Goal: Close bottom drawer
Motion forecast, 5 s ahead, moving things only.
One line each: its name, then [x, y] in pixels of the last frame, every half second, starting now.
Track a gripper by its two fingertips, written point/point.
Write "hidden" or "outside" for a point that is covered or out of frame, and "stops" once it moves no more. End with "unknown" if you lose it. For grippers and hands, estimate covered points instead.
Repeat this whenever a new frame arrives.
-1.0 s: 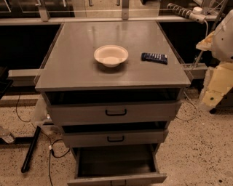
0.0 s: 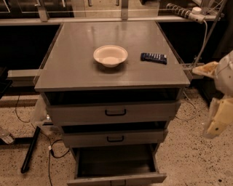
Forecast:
robot gripper with yellow fingers: [193, 71]/[208, 136] [186, 91]/[203, 157] [175, 106]/[193, 169] [172, 108]/[190, 171] [166, 114]/[181, 173] [163, 130]/[171, 165] [163, 146]/[166, 154] [168, 149]/[169, 152] [166, 150]/[168, 153] [164, 155]/[165, 159] [163, 163]/[165, 167]

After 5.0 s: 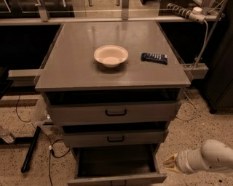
gray drawer with black handle: [116, 164] [116, 164] [116, 164] [116, 164] [116, 164] [116, 164] [116, 164] [116, 164] [116, 164] [116, 155] [116, 147]
robot gripper with yellow fingers: [163, 163]/[165, 167] [160, 169]/[161, 174] [158, 171]/[159, 176] [153, 174]/[154, 178] [149, 179]/[149, 182] [144, 183]/[145, 185] [143, 183]/[144, 185] [143, 182]/[145, 185] [143, 180]/[145, 185] [143, 172]/[146, 185] [141, 168]/[141, 183]

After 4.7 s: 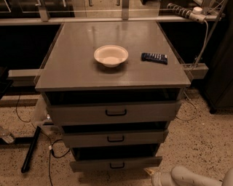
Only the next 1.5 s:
gray drawer with black handle: [116, 151] [115, 146] stops
robot gripper with yellow fingers: [144, 169]/[146, 185] [139, 167]/[139, 181] [139, 162]/[139, 183] [141, 158]/[141, 185]

